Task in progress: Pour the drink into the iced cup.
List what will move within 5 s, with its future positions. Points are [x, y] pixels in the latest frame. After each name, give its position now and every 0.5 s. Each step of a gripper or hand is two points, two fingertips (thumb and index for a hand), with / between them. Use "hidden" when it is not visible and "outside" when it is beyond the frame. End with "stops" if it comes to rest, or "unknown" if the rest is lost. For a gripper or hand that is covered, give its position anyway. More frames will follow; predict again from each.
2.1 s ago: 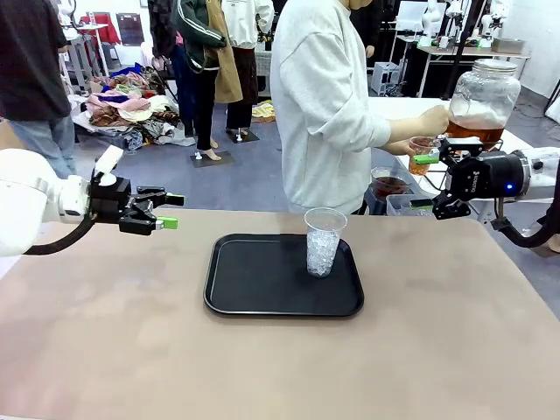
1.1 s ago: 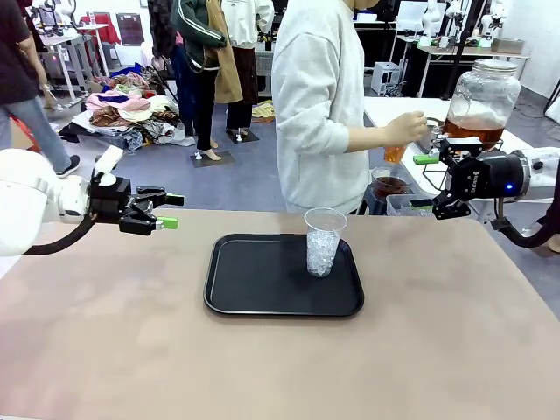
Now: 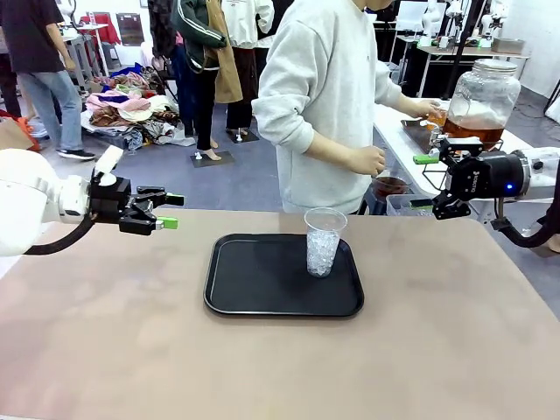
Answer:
hand on the left: [382, 155]/[382, 166] [368, 161]/[368, 171] [353, 167]/[354, 175] [341, 179]/[339, 188] [282, 200]/[277, 209] [234, 209]/[228, 217] [227, 209]/[221, 218] [224, 209]/[218, 218] [226, 210]/[219, 219] stops
hand on the right: [437, 114]/[443, 106] outside outside outside [362, 185]/[374, 185] [352, 184]/[356, 195] [333, 192]/[328, 217] stops
robot's right gripper: [411, 204]/[414, 161] [411, 204]/[414, 161] [411, 204]/[414, 161] [411, 204]/[414, 161] [411, 204]/[414, 161] [411, 204]/[414, 161] [411, 204]/[414, 161] [411, 204]/[414, 161] [411, 203]/[415, 162] [404, 202]/[419, 178] [405, 204]/[420, 181]

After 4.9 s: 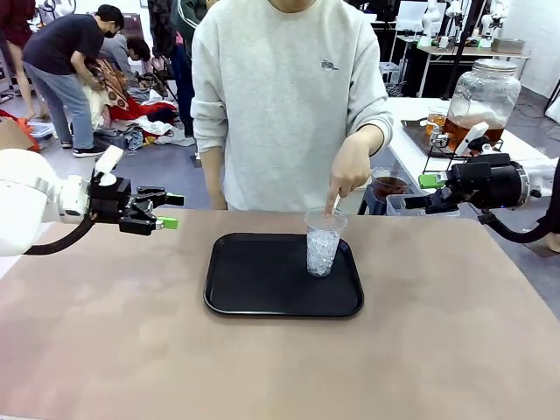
robot's right gripper: [406, 204]/[420, 181] [404, 200]/[420, 183] [396, 208]/[411, 218] [385, 214]/[390, 233] [385, 215]/[390, 234] [378, 218]/[383, 239] [361, 227]/[368, 251] [360, 228]/[367, 252] [355, 231]/[361, 254] [344, 234]/[351, 256] [335, 235]/[341, 257]

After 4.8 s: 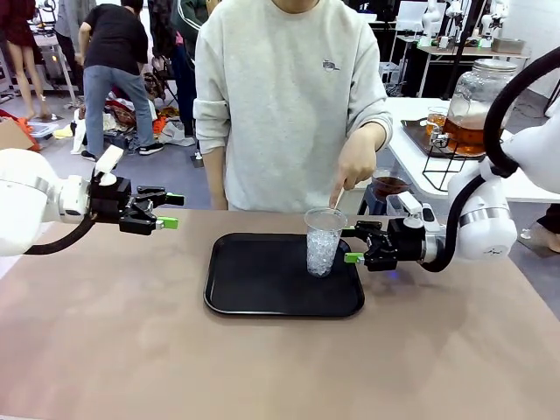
clear plastic cup with ice: [324, 243] [324, 243] [324, 243] [323, 243] [322, 242] [319, 241] [320, 232] [327, 194] [329, 176] stops
hand on the right: [337, 183]/[332, 208] [337, 190]/[335, 207] [338, 197]/[337, 206] [337, 204]/[339, 210] [336, 211]/[340, 218] [335, 213]/[339, 220] [335, 213]/[339, 220] [337, 213]/[341, 220] [337, 210]/[342, 217] [338, 209]/[344, 213] [316, 127]/[344, 128]
robot's right gripper: [339, 234]/[345, 256] [330, 235]/[337, 258] [325, 236]/[330, 258] [317, 236]/[321, 256] [312, 235]/[315, 254] [307, 239]/[309, 249] [307, 233]/[309, 242] [315, 191]/[317, 201] [315, 175]/[318, 184] stops

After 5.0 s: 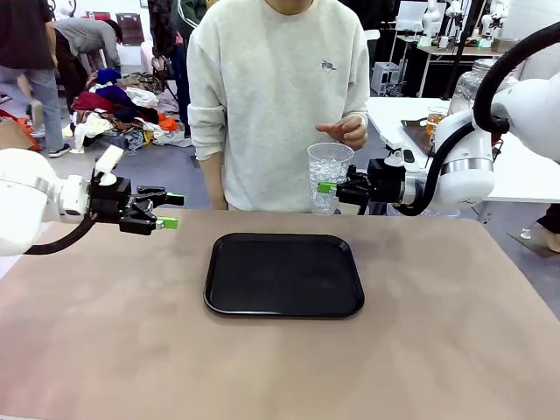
hand on the right: [316, 127]/[344, 128] [312, 151]/[347, 169] [312, 152]/[344, 167] [312, 153]/[342, 167] [312, 152]/[340, 166] [312, 152]/[339, 165] [312, 147]/[339, 159] [312, 141]/[338, 153] [312, 142]/[338, 154] [312, 142]/[338, 155] [318, 140]/[344, 149]
robot's right gripper: [315, 177]/[317, 186] [315, 177]/[317, 186] [315, 177]/[317, 186] [315, 177]/[317, 186] [315, 177]/[318, 186] [315, 177]/[318, 185] [323, 178]/[330, 194] [351, 187]/[360, 204] [375, 208]/[386, 229] [379, 215]/[390, 237] [379, 216]/[390, 238]

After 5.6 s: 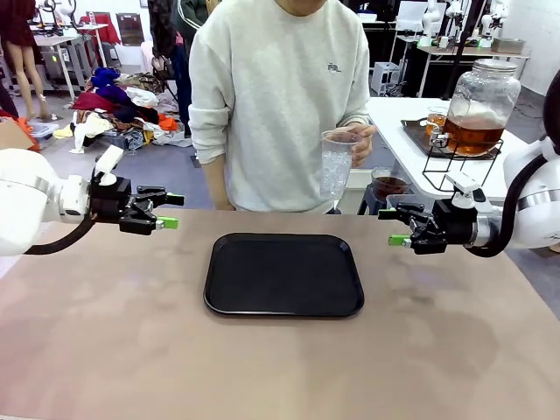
clear plastic cup with ice: [338, 164] [360, 156] [382, 149] [402, 154] [418, 160] stops
hand on the left: [235, 213]/[229, 222] [311, 181]/[309, 188] [387, 150]/[388, 155] [423, 131]/[424, 136] [444, 118]/[444, 125] [444, 116]/[445, 123] [447, 117]/[448, 123] [449, 121]/[451, 127] [450, 120]/[452, 126] stops
hand on the right: [330, 136]/[358, 136] [351, 134]/[379, 136] [371, 132]/[401, 136] [393, 142]/[414, 140] [411, 152]/[425, 144] [415, 151]/[429, 144] stops

